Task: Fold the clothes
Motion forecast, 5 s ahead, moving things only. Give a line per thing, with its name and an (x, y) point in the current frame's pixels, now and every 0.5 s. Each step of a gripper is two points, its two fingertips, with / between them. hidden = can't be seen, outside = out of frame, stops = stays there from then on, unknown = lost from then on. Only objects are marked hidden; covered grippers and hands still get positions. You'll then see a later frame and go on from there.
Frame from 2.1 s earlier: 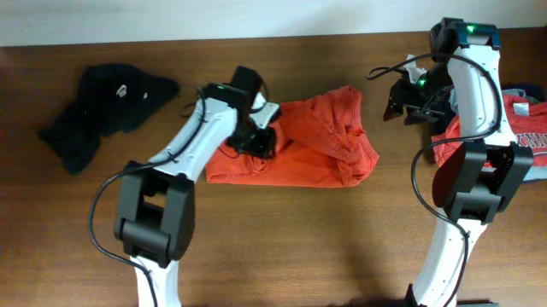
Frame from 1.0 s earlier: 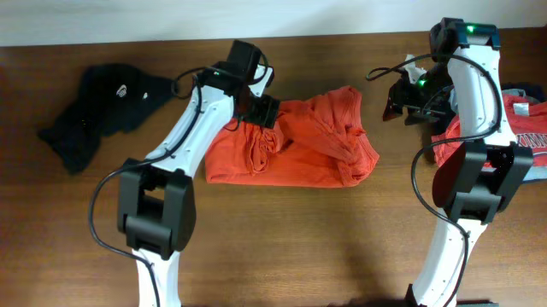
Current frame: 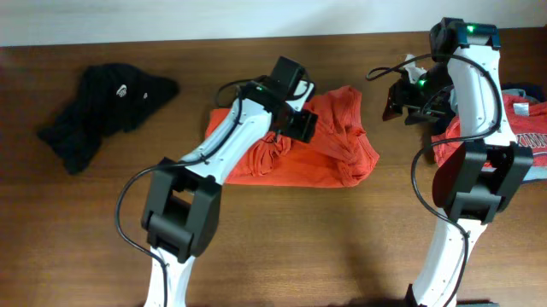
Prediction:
orange-red T-shirt with white lettering: (294, 143) (294, 143) (294, 143) (291, 144) (288, 144) (294, 144) (300, 145) (301, 145) (282, 145) (266, 149) (261, 151)
robot's left gripper: (288, 123)/(313, 131) (257, 103)/(288, 108) (237, 98)/(270, 105) (213, 93)/(247, 99) (190, 91)/(225, 93) (189, 90)/(225, 92) (169, 89)/(205, 88) (150, 89)/(185, 86) (148, 87)/(183, 83) stops
robot's right gripper: (383, 118)/(404, 123) (377, 112)/(398, 116) (350, 138)/(372, 141) (335, 136)/(356, 137) (340, 138)/(340, 138) (384, 143)/(384, 143) (363, 120)/(363, 120) (313, 127)/(314, 127) (296, 118)/(296, 117) (261, 125)/(270, 123) (226, 150)/(243, 141)

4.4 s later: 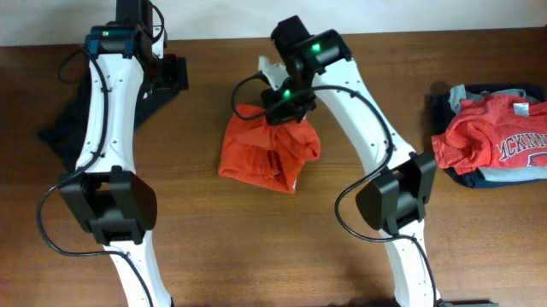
orange-red T-shirt with white lettering: (268, 148) (262, 150) (257, 152) (253, 153) stops
robot's left gripper: (148, 87)/(183, 83) (148, 84)/(183, 81) (148, 82)/(183, 79) (147, 80)/(183, 76) (141, 77)/(177, 73) (139, 77)/(174, 73) (139, 77)/(174, 73) (139, 77)/(174, 73) (139, 78)/(175, 73) (124, 77)/(159, 70) (121, 79)/(157, 71)
robot's right gripper: (269, 123)/(271, 122) (231, 146)/(247, 139) (208, 160)/(237, 143) (242, 126)/(274, 113) (273, 120)/(309, 119) (276, 119)/(293, 122) (272, 110)/(273, 110) (219, 100)/(236, 97) (250, 119)/(287, 112) (276, 132)/(305, 127) (278, 150)/(283, 149)

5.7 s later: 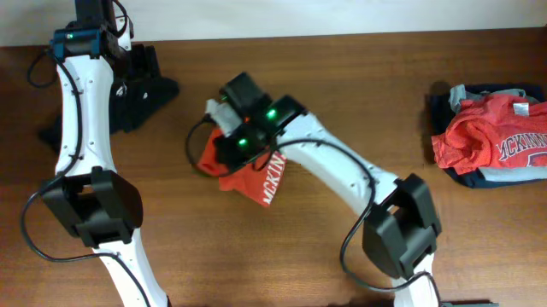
orange-red T-shirt with white lettering: (248, 152) (248, 153) (248, 153) (248, 153) (239, 153) (249, 141) (292, 109) (371, 79) (449, 70) (498, 76) (509, 104)
robot's left gripper: (121, 79)/(157, 71) (122, 79)/(157, 72) (122, 79)/(157, 72) (122, 79)/(157, 72) (124, 83)/(159, 75) (129, 89)/(163, 82) (129, 89)/(163, 82) (130, 89)/(164, 81) (136, 88)/(169, 81) (145, 86)/(178, 81) (154, 85)/(188, 81)
robot's right gripper: (218, 159)/(220, 158) (201, 175)/(220, 164) (273, 124)/(308, 129) (265, 147)/(298, 152) (243, 150)/(274, 155) (257, 142)/(258, 142) (307, 97)/(309, 98) (385, 71)/(386, 73) (470, 67)/(471, 69) (526, 65)/(527, 67) (527, 96)/(528, 98)

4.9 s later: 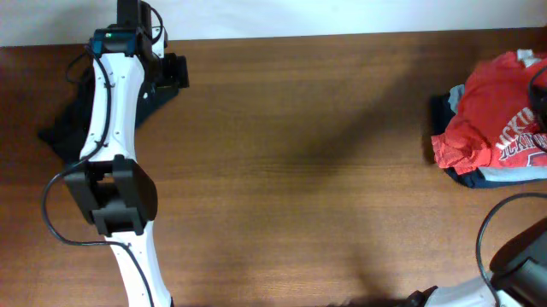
orange-red T-shirt with white lettering: (509, 99) (509, 125) (507, 123) (504, 121) (500, 118) (497, 117) (499, 115) (503, 115) stops
robot's right gripper: (532, 90)/(533, 92) (545, 122)/outside (518, 124)/(525, 157) (484, 121)/(495, 145) (485, 110)/(489, 121) (467, 108)/(479, 132) (482, 101)/(496, 131) (526, 128)/(545, 163) (535, 125)/outside outside outside

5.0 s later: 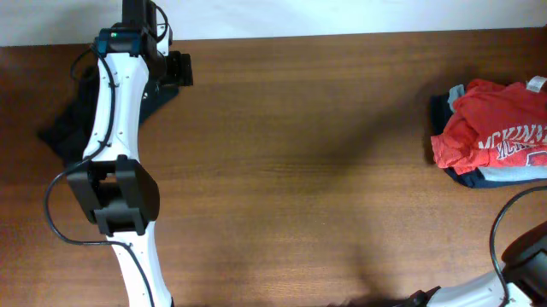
robot's left gripper: (156, 82)/(190, 78) (156, 82)/(190, 78) (156, 82)/(190, 78) (156, 79)/(190, 75) (156, 77)/(189, 73) (148, 73)/(186, 69) (136, 49)/(178, 44) stops
robot's right gripper: outside (545, 141)/outside outside (519, 88)/(519, 88) (505, 117)/(505, 117) (506, 106)/(509, 109) outside (452, 128)/(509, 108) (435, 146)/(486, 121) (428, 142)/(475, 120) (410, 175)/(472, 151)

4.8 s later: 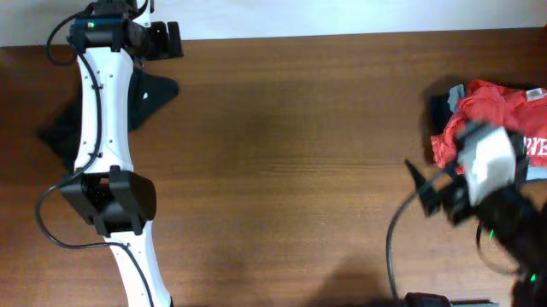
robot's left gripper: (136, 49)/(178, 44) (136, 49)/(178, 44) (136, 49)/(178, 44) (136, 49)/(178, 44) (136, 49)/(178, 44) (120, 58)/(165, 53) (99, 46)/(151, 39) (111, 122)/(163, 117) (126, 174)/(176, 172) (135, 191)/(182, 190) (139, 196)/(185, 194)
robot's right gripper: (406, 159)/(463, 123) (399, 187)/(453, 173) (384, 194)/(431, 183) stops

